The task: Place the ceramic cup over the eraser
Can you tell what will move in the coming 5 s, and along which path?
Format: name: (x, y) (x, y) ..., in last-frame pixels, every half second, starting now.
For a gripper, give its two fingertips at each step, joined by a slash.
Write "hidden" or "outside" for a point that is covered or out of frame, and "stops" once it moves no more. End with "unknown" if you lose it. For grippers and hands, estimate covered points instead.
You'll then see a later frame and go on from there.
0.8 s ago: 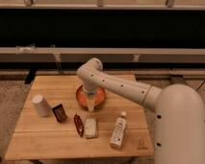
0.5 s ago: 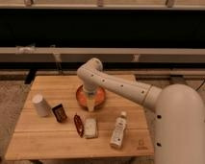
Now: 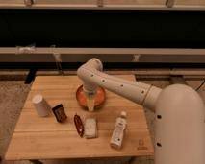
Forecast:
robot's right gripper: (90, 110)/(88, 93) (90, 110)/(88, 93) (90, 110)/(88, 93) (90, 109)/(88, 92) (80, 99)/(75, 82) (67, 94)/(58, 77) (55, 101)/(42, 85) (46, 106)/(30, 92) (41, 107)/(25, 95) (44, 108)/(29, 97) (43, 107)/(35, 101)

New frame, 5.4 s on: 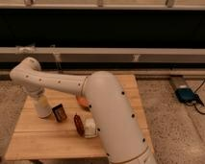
white ceramic cup: (43, 107) (38, 100) (39, 92) (47, 92) (54, 95) (59, 99) (59, 106) (57, 110) (58, 112) (60, 114) (59, 113)
robot's right gripper: (40, 104)/(38, 103) (35, 97)/(34, 96) (36, 89)/(35, 88) (48, 87)/(46, 86) (55, 89)/(54, 88) (57, 95)/(56, 94) (56, 102)/(55, 101) (54, 105)/(53, 104) (60, 113)/(51, 107) (66, 117)/(48, 105) (65, 111)/(47, 100)

